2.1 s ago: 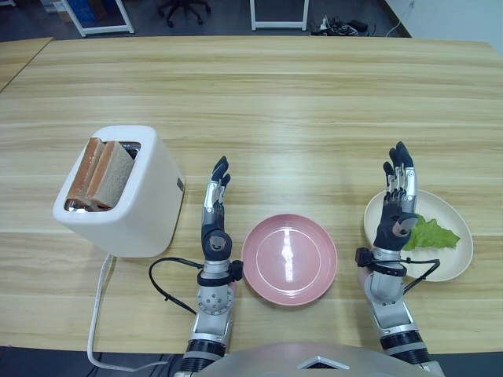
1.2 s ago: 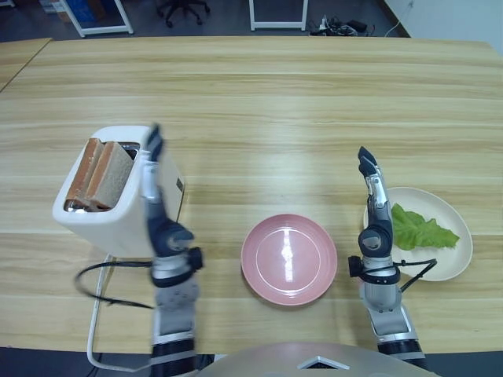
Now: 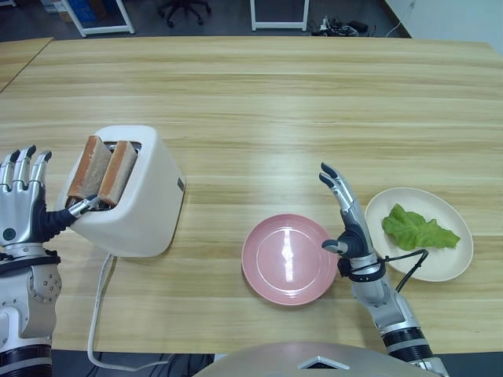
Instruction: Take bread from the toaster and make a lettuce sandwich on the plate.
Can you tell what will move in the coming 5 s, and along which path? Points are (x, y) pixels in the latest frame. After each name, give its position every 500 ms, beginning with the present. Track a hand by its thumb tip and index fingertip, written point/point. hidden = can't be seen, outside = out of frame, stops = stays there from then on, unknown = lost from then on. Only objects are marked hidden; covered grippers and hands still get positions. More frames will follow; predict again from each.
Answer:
slice of bread: (97, 176) (101, 171) (99, 164) (79, 142) (86, 113) (208, 196) (284, 265) (286, 271) stops
slice of bread: (121, 177) (130, 175) (135, 174) (133, 170) (132, 171) stops
green lettuce leaf: (417, 230) (420, 231) (420, 231) (420, 231) (420, 231) (419, 231) (418, 230) (416, 230) (415, 222) (365, 220) (287, 258)
pink plate: (289, 259) (291, 259) (291, 259) (291, 259) (291, 259) (291, 259) (290, 264) (289, 272) stops
cream plate: (418, 234) (420, 236) (420, 236) (420, 236) (420, 236) (420, 236) (420, 235) (418, 234) (431, 228) stops
left robot hand: (97, 197)/(49, 152) (102, 183)/(76, 166) (89, 169)/(73, 159) (52, 132)/(39, 128) (33, 113)/(28, 105) (176, 186)/(176, 175) (273, 252)/(275, 225) (274, 269)/(276, 216) (255, 262)/(249, 200) (226, 242)/(206, 173) (218, 233)/(192, 156)
right robot hand: (322, 245)/(322, 163) (320, 247)/(320, 165) (320, 246)/(320, 166) (321, 241)/(324, 165) (339, 232)/(345, 155) (399, 222)/(429, 143) (428, 229)/(464, 166) (420, 245)/(443, 210) (436, 237)/(440, 222) (386, 232)/(386, 212) (311, 266)/(305, 248)

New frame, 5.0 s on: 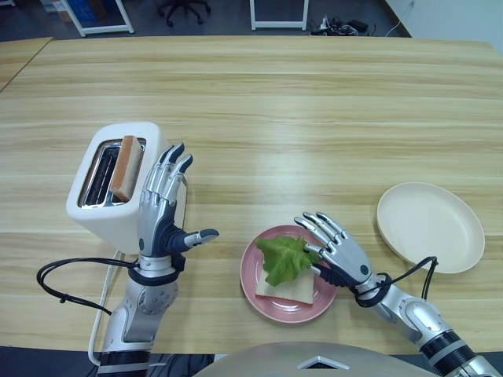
slice of bread: (286, 273) (288, 272) (288, 272) (288, 272) (288, 272) (288, 272) (288, 271) (288, 269) (288, 267) (286, 263) (280, 259)
slice of bread: (129, 172) (129, 172) (129, 172) (129, 170) (111, 150) (93, 130) (110, 137) (180, 186) (251, 234) (292, 262) (288, 260)
green lettuce leaf: (287, 258) (292, 258) (294, 258) (294, 258) (294, 258) (294, 258) (294, 258) hidden hidden hidden (291, 246)
pink plate: (289, 273) (292, 273) (292, 273) (292, 273) (292, 273) (292, 273) (292, 272) (292, 270) (292, 269) (289, 265) (283, 262)
left robot hand: (218, 233)/(192, 156) (200, 218)/(165, 140) (124, 177)/(64, 115) (135, 191)/(104, 153) (105, 159)/(80, 132) (75, 126)/(55, 111) (87, 124)/(73, 115) (163, 167)/(154, 158) (238, 210)/(235, 201) (283, 235)/(282, 226) (284, 238)/(281, 224)
right robot hand: (311, 266)/(305, 248) (307, 273)/(303, 240) (312, 291)/(300, 230) (317, 280)/(307, 218) (317, 279)/(312, 215) (317, 278)/(316, 212) (317, 282)/(315, 214) (317, 296)/(308, 222) (317, 309)/(301, 231) (313, 328)/(288, 254) (309, 335)/(280, 274)

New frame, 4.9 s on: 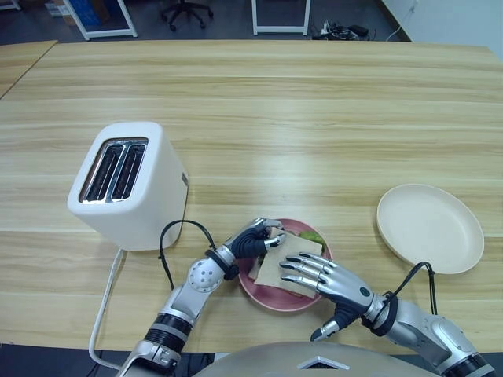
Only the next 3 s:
slice of bread: (281, 262) (273, 247) (278, 230) (277, 227) (278, 219) (279, 201) (281, 182)
slice of bread: (289, 263) (282, 247) (288, 230) (288, 226) (288, 218) (288, 199) (288, 179)
green lettuce leaf: (292, 249) (283, 232) (286, 218) (284, 214) (284, 207) (284, 189) (284, 171)
pink plate: (284, 265) (277, 251) (282, 235) (281, 231) (281, 223) (281, 204) (282, 184)
left robot hand: (284, 236)/(283, 227) (280, 244)/(274, 214) (260, 241)/(257, 180) (236, 262)/(235, 241) (242, 286)/(243, 271) (260, 264)/(259, 237) (278, 242)/(274, 202)
right robot hand: (311, 339)/(281, 277) (302, 319)/(273, 261) (299, 275)/(288, 231) (310, 265)/(308, 239) (325, 288)/(322, 271) (314, 266)/(313, 236) (304, 245)/(304, 202)

